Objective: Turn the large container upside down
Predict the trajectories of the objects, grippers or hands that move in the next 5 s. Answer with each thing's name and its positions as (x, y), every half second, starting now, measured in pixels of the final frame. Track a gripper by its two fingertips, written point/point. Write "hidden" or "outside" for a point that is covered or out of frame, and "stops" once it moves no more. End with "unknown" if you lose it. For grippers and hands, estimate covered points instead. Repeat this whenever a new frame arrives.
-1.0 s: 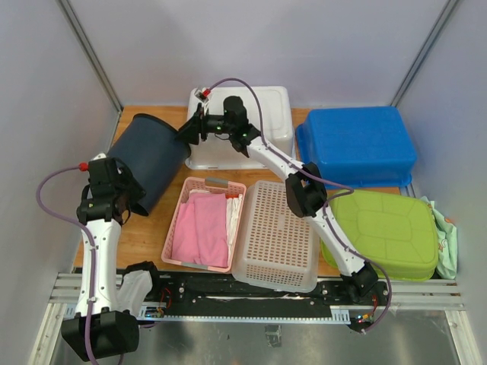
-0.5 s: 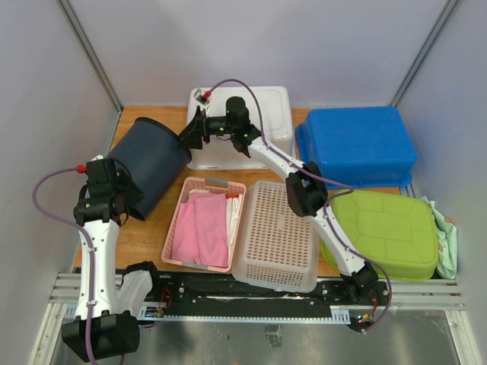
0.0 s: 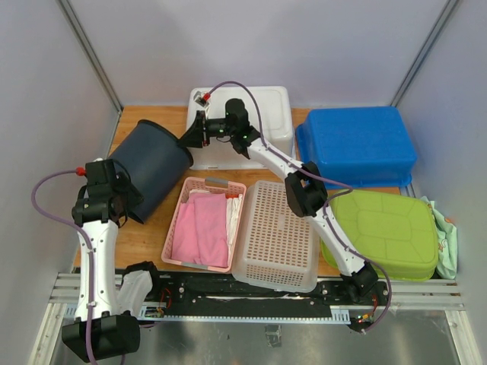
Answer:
large dark blue bin: (148, 170) (148, 172) (148, 171) (136, 167) (122, 163) (112, 161) (112, 161) (120, 162) (135, 163) (141, 164) (145, 164)
robot's left gripper: (130, 206)/(141, 197) (118, 202)/(136, 188) (113, 205)/(137, 185) (106, 196)/(131, 175) (113, 185)/(136, 165) (94, 150)/(118, 129) (89, 140)/(112, 123) (115, 140)/(139, 125) (93, 142)/(114, 124) (111, 140)/(131, 125) (112, 140)/(132, 125)
robot's right gripper: (176, 146)/(177, 144) (176, 144)/(177, 144) (166, 132)/(166, 131) (158, 137)/(158, 136) (169, 133)/(176, 121) (175, 142)/(181, 133) (183, 148)/(189, 138) (189, 139)/(195, 130) (184, 132)/(191, 123) (179, 121)/(187, 112) (177, 126)/(187, 117)

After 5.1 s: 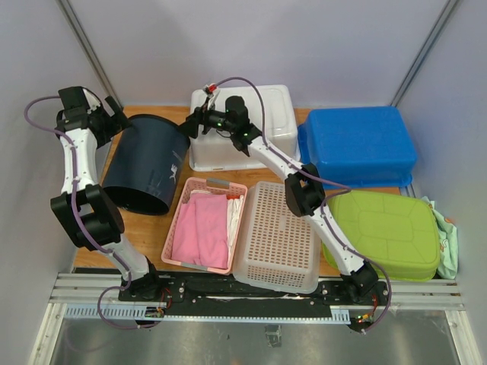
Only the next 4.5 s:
large dark blue bin: (146, 164) (144, 171) (142, 179) (149, 168) (146, 168) (130, 179) (122, 185) stops
robot's left gripper: (112, 140)/(133, 124) (115, 140)/(135, 125) (115, 148)/(136, 133) (98, 132)/(122, 115) (80, 129)/(103, 107) (54, 108)/(80, 83) (100, 95)/(124, 77) (203, 103)/(233, 101) (219, 164)/(246, 169) (201, 166)/(227, 170)
robot's right gripper: (177, 128)/(186, 119) (175, 148)/(177, 138) (175, 158)/(175, 158) (172, 148)/(172, 147) (157, 168)/(157, 167) (143, 196)/(141, 180) (172, 179)/(180, 153) (306, 165)/(331, 157) (360, 175)/(388, 182) (370, 178)/(398, 189)

